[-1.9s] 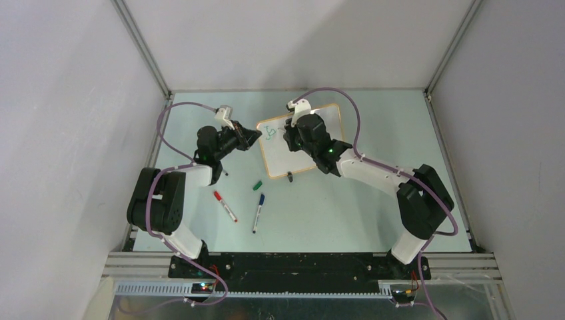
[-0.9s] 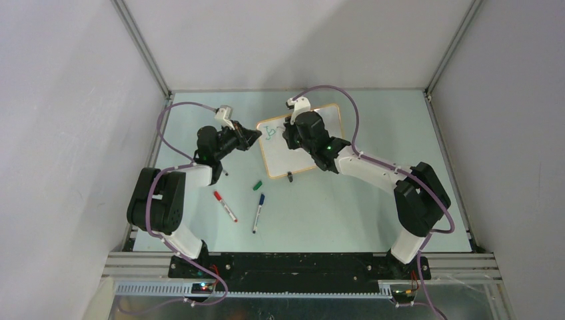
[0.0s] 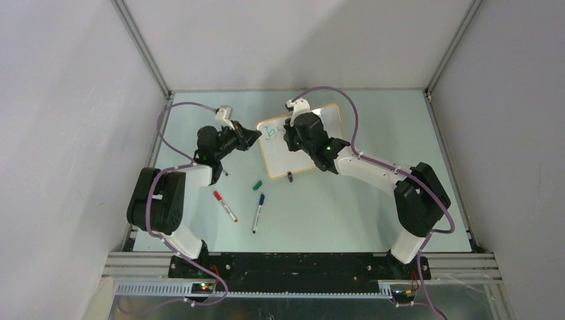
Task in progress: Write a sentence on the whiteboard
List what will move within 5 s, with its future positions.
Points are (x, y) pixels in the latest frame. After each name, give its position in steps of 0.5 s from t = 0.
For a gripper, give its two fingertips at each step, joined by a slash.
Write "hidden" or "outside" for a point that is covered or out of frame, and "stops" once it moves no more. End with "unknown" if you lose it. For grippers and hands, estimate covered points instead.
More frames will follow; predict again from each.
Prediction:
uncapped green marker: (290, 133) (290, 133) (293, 130) (295, 128) (295, 129) (293, 131) (292, 132) (290, 133) (290, 138) (289, 142) (296, 142)

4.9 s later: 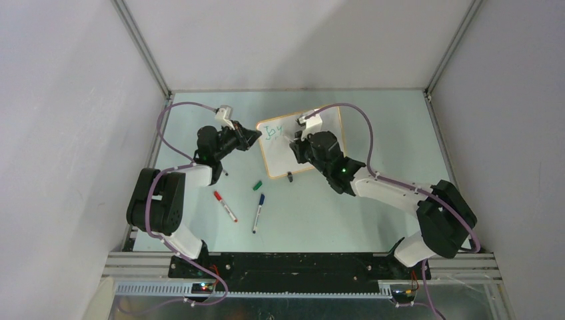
uncapped green marker: (296, 142) (300, 141) (303, 140) (301, 138) (299, 135) (298, 131) (299, 128) stops
robot's right gripper: (292, 144)/(293, 143) (296, 141)/(297, 141) (299, 140)/(300, 139) (298, 135)/(300, 135) (294, 136)/(295, 135) (294, 133)/(296, 133) (294, 129)/(296, 129) stops

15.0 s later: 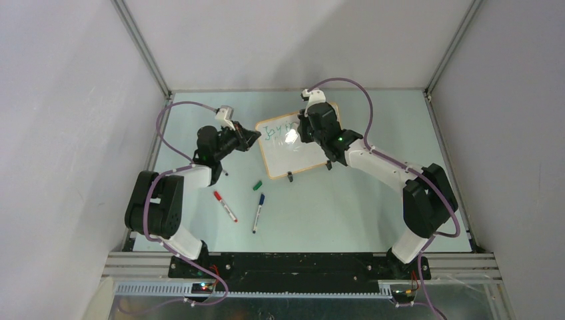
wood-framed whiteboard: (302, 141) (302, 141) (302, 141) (302, 141) (302, 141) (302, 140) (303, 140) (305, 143) (308, 148) (310, 153) (308, 154)
uncapped green marker: (305, 123) (305, 123) (307, 126) (317, 124) (333, 118) (366, 109) (358, 118) (361, 126) (367, 124) (369, 123) (364, 130)
robot's right gripper: (301, 128)/(302, 128) (301, 129)/(302, 128) (303, 132)/(304, 132) (305, 134)/(306, 134) (326, 122)/(327, 122) (361, 93)/(363, 94) (346, 118)/(347, 119) (346, 128)/(347, 129) (351, 128)/(352, 129) (363, 122)/(364, 122) (354, 134)/(356, 134)

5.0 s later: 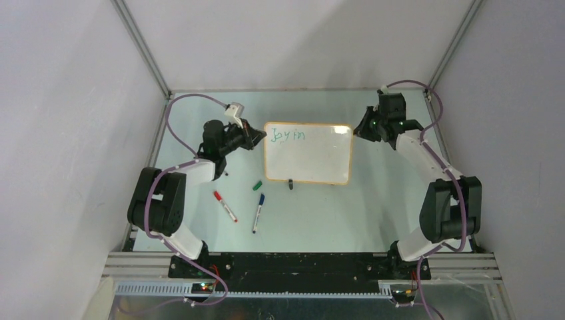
uncapped green marker: (364, 131) (350, 117) (368, 127) (376, 142) (378, 161) (365, 180) (341, 200) (329, 212) (328, 218) stops
robot's left gripper: (266, 133)/(266, 133) (266, 133)/(266, 133) (264, 133)/(264, 133) (262, 137)/(262, 137) (254, 134)/(257, 134) (260, 140)/(263, 141) (260, 138)/(263, 139) (260, 139)/(263, 140) (261, 137)/(264, 138) (263, 136)/(267, 137) (269, 139)/(272, 140)
robot's right gripper: (354, 133)/(355, 133) (335, 112)/(336, 113) (360, 119)/(361, 120) (367, 157)/(368, 158) (369, 167)/(370, 168) (370, 173)/(372, 173) (327, 209)/(328, 209) (320, 199)/(336, 206) (349, 168)/(365, 175) (347, 151)/(356, 154) (349, 144)/(351, 144)

